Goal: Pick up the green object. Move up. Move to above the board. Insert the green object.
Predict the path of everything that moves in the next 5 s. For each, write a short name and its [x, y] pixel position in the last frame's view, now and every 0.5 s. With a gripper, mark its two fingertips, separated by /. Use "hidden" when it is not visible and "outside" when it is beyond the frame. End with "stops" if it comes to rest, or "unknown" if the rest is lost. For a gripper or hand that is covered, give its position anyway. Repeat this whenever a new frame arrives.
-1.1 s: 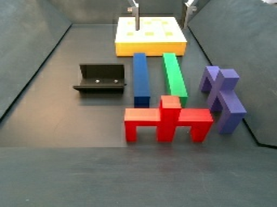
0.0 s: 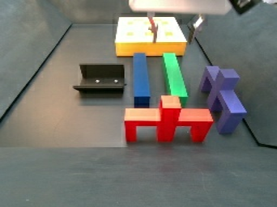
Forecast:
green bar: [174, 78] [174, 78] [174, 78] [174, 78] [177, 78] [179, 77] [180, 76] [183, 70] [187, 64] [197, 28] hidden
gripper: [154, 41]/[188, 42] [156, 61]/[187, 61] [157, 71]/[187, 70] [159, 75]/[188, 74] [160, 75]/[189, 75] [169, 74]/[182, 74] [170, 72]/[183, 72] [172, 73]/[185, 73] [175, 60]/[189, 60] [184, 11]/[201, 11] outside

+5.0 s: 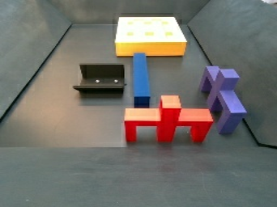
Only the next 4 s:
green bar: hidden hidden hidden hidden hidden [163, 1] [164, 12] [163, 21] [161, 24]
gripper: outside outside outside outside outside outside [157, 10]/[168, 9] [157, 19]/[167, 19] [153, 22]/[163, 22]

